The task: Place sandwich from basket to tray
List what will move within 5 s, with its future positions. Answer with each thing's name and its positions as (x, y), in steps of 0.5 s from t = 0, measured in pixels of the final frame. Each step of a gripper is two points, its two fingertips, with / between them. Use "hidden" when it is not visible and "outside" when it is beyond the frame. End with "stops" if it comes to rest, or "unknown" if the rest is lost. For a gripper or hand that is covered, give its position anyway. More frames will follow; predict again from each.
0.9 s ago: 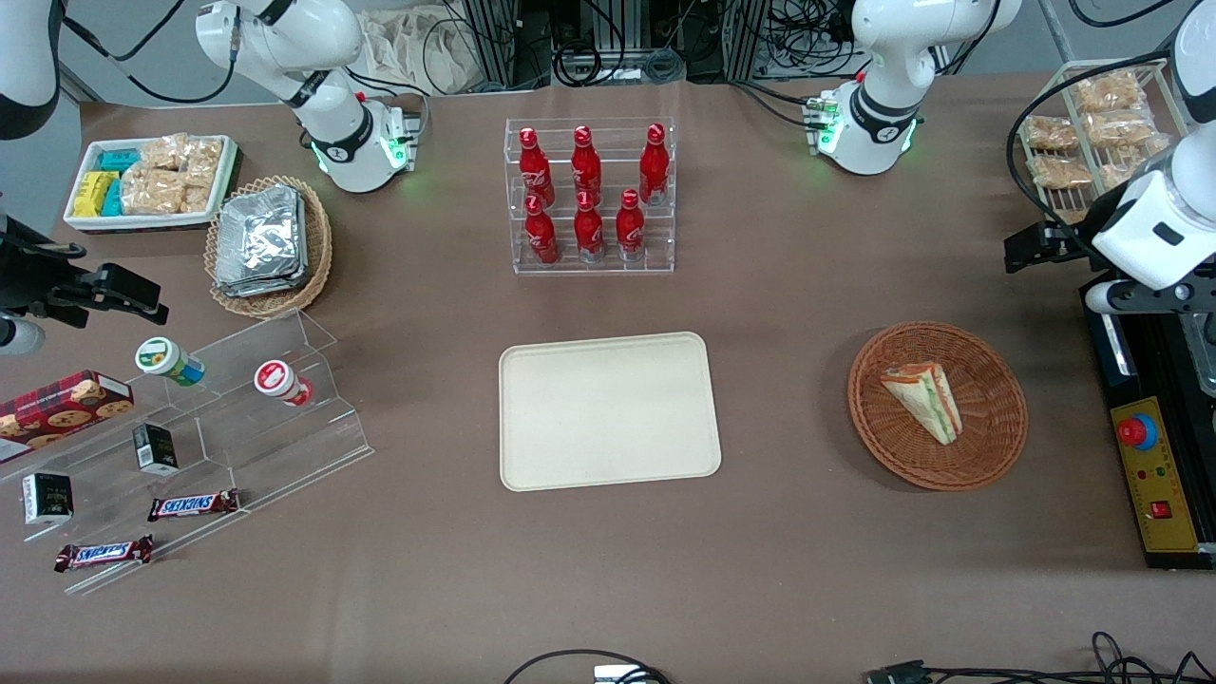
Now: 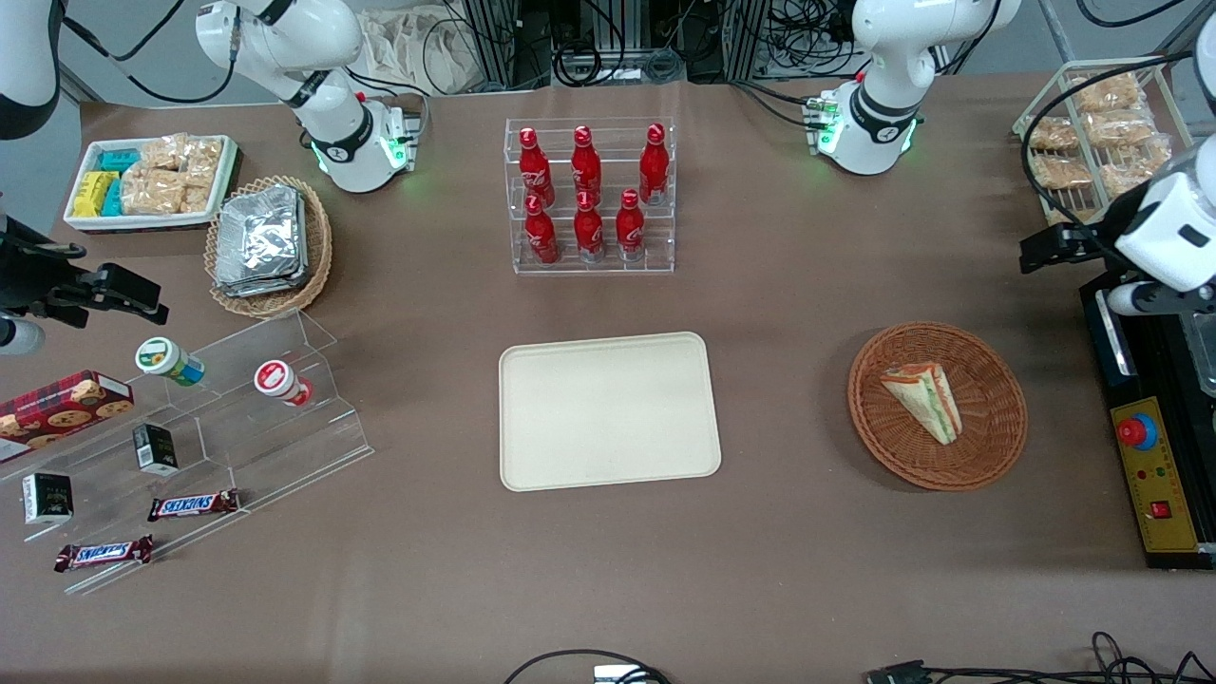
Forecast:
wrapped triangular sandwich: (925, 399) (925, 399) (925, 399) (925, 399) (925, 399) (925, 399) (925, 400) (931, 387) (917, 363) (850, 348) (770, 359)
gripper: (1025, 266)/(1102, 261) (1025, 290)/(1094, 281) (991, 349)/(1047, 323) (956, 403)/(1000, 374) (929, 423)/(970, 394) (903, 422)/(940, 394) (903, 414)/(928, 395) (921, 403)/(930, 396) (914, 368)/(926, 363) (837, 360)/(851, 359) (750, 376)/(764, 377)

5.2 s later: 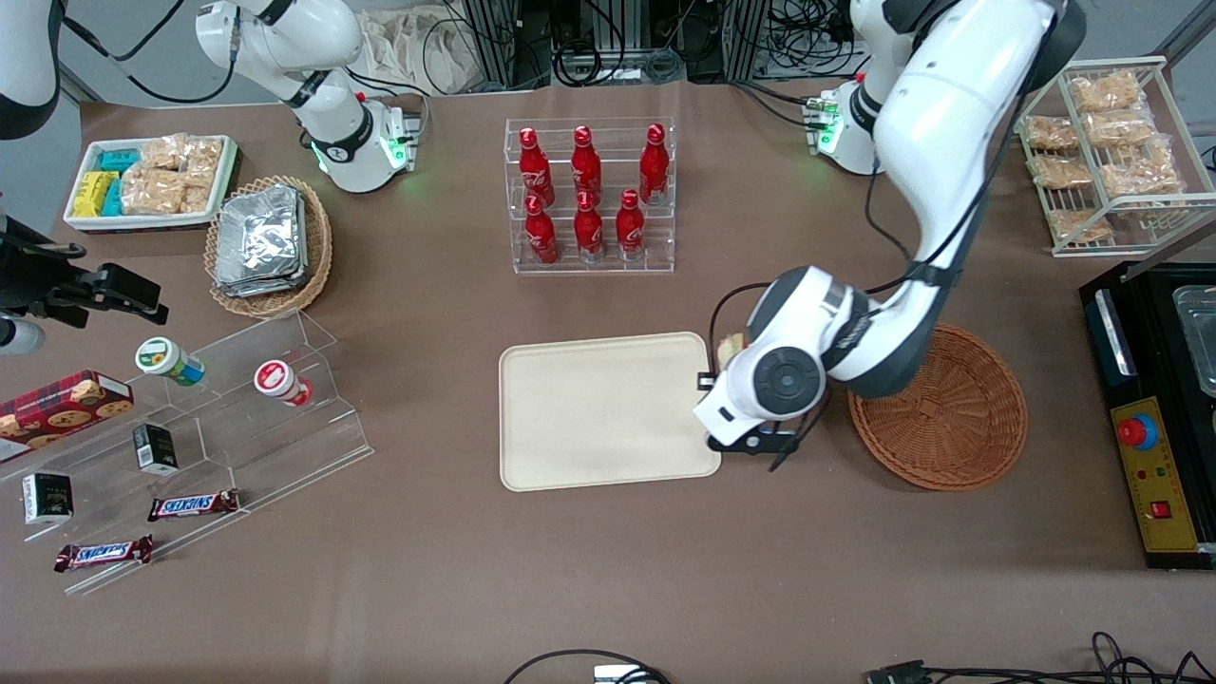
wrapped triangular sandwich: (737, 372) (697, 388) (691, 393) stops
gripper: (726, 383)/(739, 384) (685, 396)/(696, 396) (677, 399)/(695, 399) (661, 405)/(709, 404) (682, 418)/(736, 416) (799, 402)/(864, 389) (950, 349)/(1025, 337) (1013, 325)/(1091, 315) (1008, 315)/(1086, 307) (996, 298)/(1073, 295) (1017, 283)/(1096, 282)

